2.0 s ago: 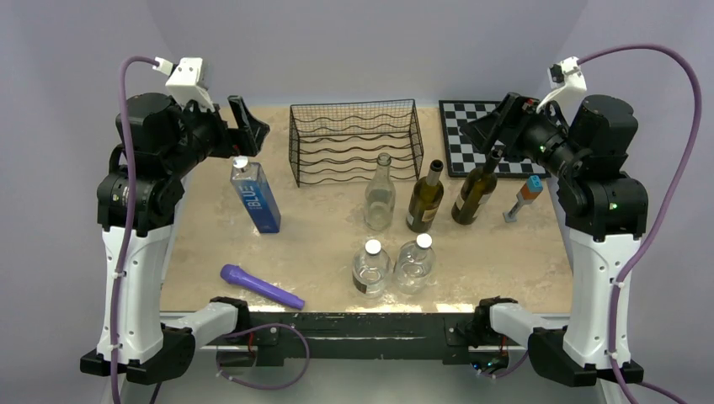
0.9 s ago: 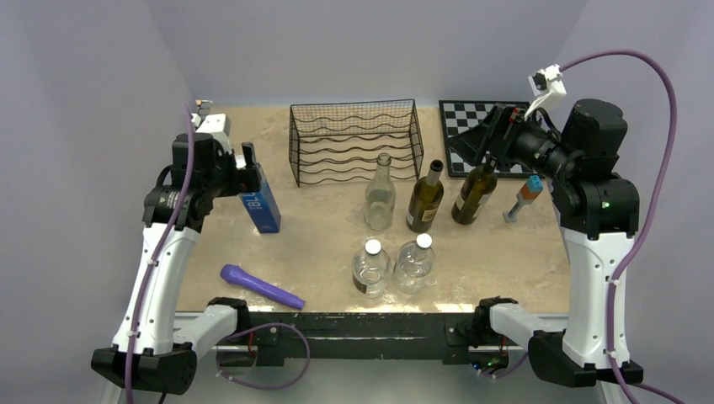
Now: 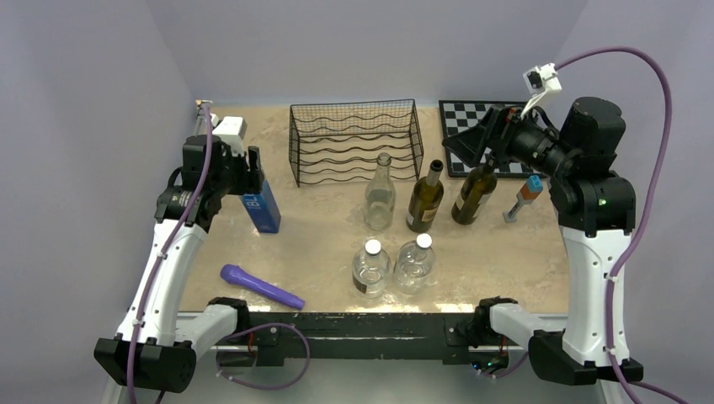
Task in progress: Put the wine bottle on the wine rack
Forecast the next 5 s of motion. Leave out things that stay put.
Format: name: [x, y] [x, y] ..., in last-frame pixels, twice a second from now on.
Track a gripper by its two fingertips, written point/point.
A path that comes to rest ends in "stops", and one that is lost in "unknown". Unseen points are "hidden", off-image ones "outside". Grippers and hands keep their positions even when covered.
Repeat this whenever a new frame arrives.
blue square glass bottle: [255, 198] [259, 196] [276, 184] [281, 187] [283, 187] [280, 185] [277, 180] [266, 166] [274, 130] [284, 115] [298, 150]
robot's left gripper: [238, 175]/[263, 177] [239, 163]/[264, 168] [247, 144]/[271, 151] [247, 151]/[271, 157] [250, 154]/[272, 161] [243, 155]/[267, 163] [239, 153]/[264, 161] [230, 149]/[258, 161] [187, 150]/[233, 163] [114, 159]/[169, 192] [232, 134]/[268, 152]
robot's right gripper: [445, 140]/[472, 134] [421, 165]/[442, 143] [356, 191]/[373, 153] [291, 213]/[307, 172] [276, 209]/[295, 176] [277, 211]/[298, 176] [284, 208]/[301, 181] [289, 191]/[304, 165] [309, 134]/[324, 108] [314, 109]/[326, 84] [327, 137]/[330, 115]

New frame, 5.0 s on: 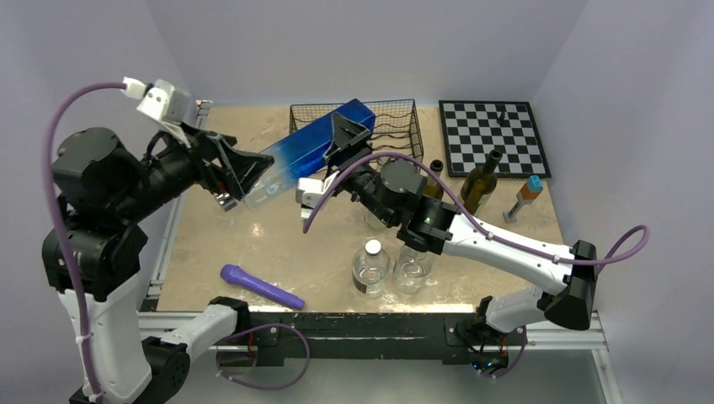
blue square glass bottle: [299, 154] [307, 166] [306, 184] [305, 194] [306, 193] [301, 188] [285, 183] [266, 180] [269, 206] [289, 223] [297, 217]
robot's left gripper: [237, 138]/[272, 156] [260, 166]/[286, 191] [271, 190]/[290, 210] [277, 195]/[295, 219] [285, 200]/[298, 219] [278, 199]/[293, 217] [261, 183]/[282, 199] [240, 184]/[266, 193] [250, 222]/[274, 228] [276, 236]/[296, 239] [285, 229]/[305, 232]
robot's right gripper: [329, 137]/[332, 115] [333, 146]/[333, 125] [335, 175]/[328, 155] [333, 175]/[326, 155] [337, 175]/[330, 153] [331, 171]/[323, 151] [327, 157]/[326, 125] [335, 142]/[344, 107] [380, 132]/[418, 88] [405, 160]/[441, 135] [413, 164]/[449, 142]

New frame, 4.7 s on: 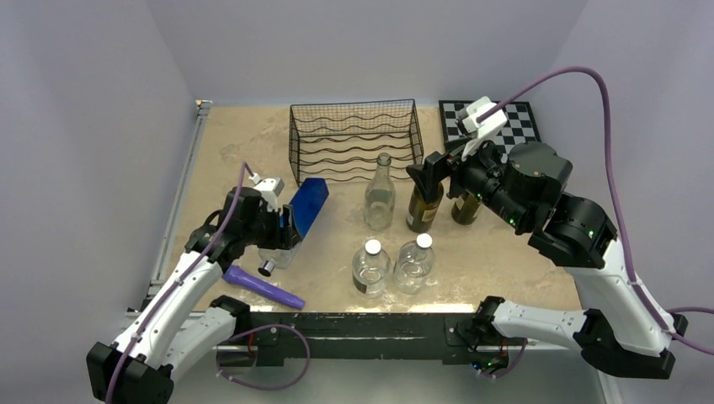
blue square glass bottle: [296, 223] [299, 212] [302, 200] [308, 184] [310, 162] [306, 158] [303, 155] stops
robot's left gripper: [280, 235]/[300, 238] [286, 225]/[306, 229] [287, 215]/[307, 217] [295, 200]/[315, 200] [302, 176]/[322, 176] [295, 172]/[315, 171] [290, 162]/[315, 159] [283, 155]/[313, 152] [280, 145]/[312, 145] [331, 182]/[348, 208] [359, 225]/[368, 256]
robot's right gripper: [408, 165]/[444, 142] [414, 163]/[451, 141] [417, 163]/[454, 142] [423, 169]/[461, 149] [428, 175]/[466, 157] [434, 178]/[472, 162] [434, 178]/[473, 162] [435, 180]/[474, 164] [428, 193]/[464, 174] [427, 191]/[463, 170] [432, 201]/[467, 182]

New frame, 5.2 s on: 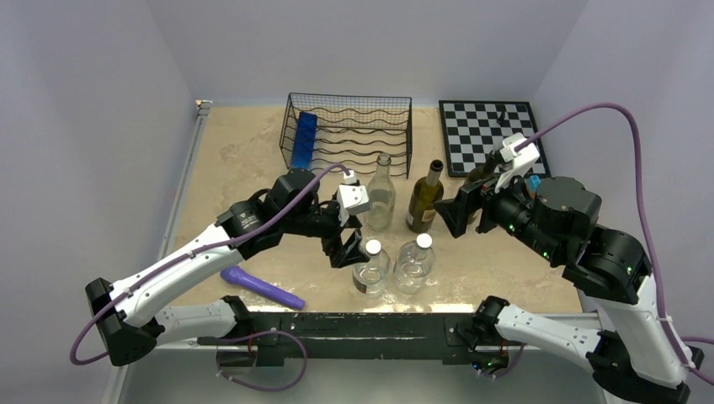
clear round bottle with dark label: [371, 268] [371, 268] [371, 267] [367, 264] [351, 255] [344, 239] [338, 231] [331, 229] [325, 226] [325, 235] [324, 240]
robot's left gripper: [362, 227]/[369, 258] [375, 240]/[380, 267] [378, 246]/[384, 266] [379, 242]/[384, 254] [356, 227]/[363, 238] [344, 207]/[355, 217] [329, 200]/[340, 207] [318, 210]/[330, 211] [303, 205]/[313, 203] [303, 214]/[313, 212] [299, 223]/[309, 220]
robot's right gripper: [434, 201]/[469, 183] [433, 202]/[467, 184] [431, 203]/[466, 185] [430, 204]/[464, 186] [423, 207]/[455, 187] [392, 230]/[414, 202] [369, 234]/[387, 203] [371, 234]/[390, 204] [374, 234]/[395, 203] [372, 235]/[392, 204] [340, 258]/[355, 223]

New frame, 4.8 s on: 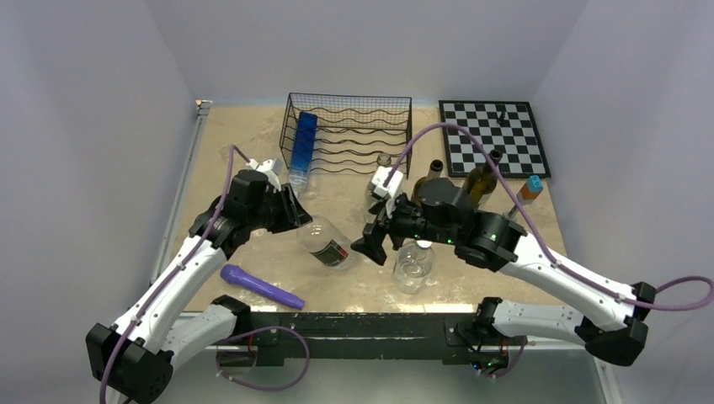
clear round bottle with dark label: [325, 240] [323, 240] [321, 241] [319, 244] [322, 247] [333, 250] [341, 251] [341, 244] [340, 236] [336, 235] [332, 235]
robot's left gripper: [301, 221]/[311, 218] [297, 227]/[307, 224] [297, 239]/[307, 239] [296, 251]/[305, 251] [294, 258]/[304, 260] [305, 276]/[313, 276] [312, 275]/[321, 275] [313, 280]/[323, 283] [312, 284]/[323, 287] [308, 281]/[319, 284] [305, 270]/[326, 275]
robot's right gripper: [352, 246]/[368, 212] [331, 273]/[342, 238] [317, 266]/[329, 233] [317, 268]/[327, 235] [318, 270]/[326, 237] [325, 274]/[332, 237] [328, 263]/[339, 221] [331, 251]/[348, 211] [332, 238]/[352, 199] [335, 238]/[356, 199] [337, 237]/[358, 198]

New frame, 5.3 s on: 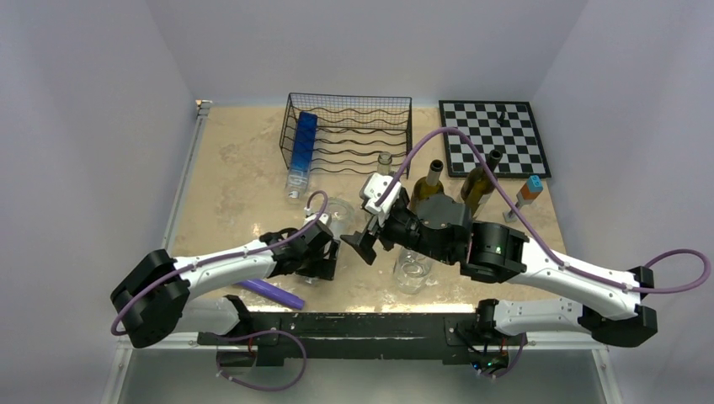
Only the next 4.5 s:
clear round bottle with dark label: [330, 235] [330, 231] [328, 232] [322, 235] [313, 228] [309, 174] [303, 140] [303, 126] [303, 116] [303, 110]
robot's left gripper: [302, 267]/[331, 273] [314, 263]/[326, 266] [316, 262]/[326, 265] [303, 266]/[315, 269] [294, 260]/[306, 263] [292, 214]/[305, 217] [290, 176]/[303, 177] [299, 153]/[310, 152] [295, 146]/[306, 145] [289, 139]/[309, 137]
robot's right gripper: [341, 235]/[363, 196] [345, 234]/[367, 195] [345, 233]/[369, 195] [345, 233]/[369, 195] [345, 234]/[368, 196] [352, 224]/[379, 187] [372, 213]/[402, 178] [383, 211]/[415, 177] stops

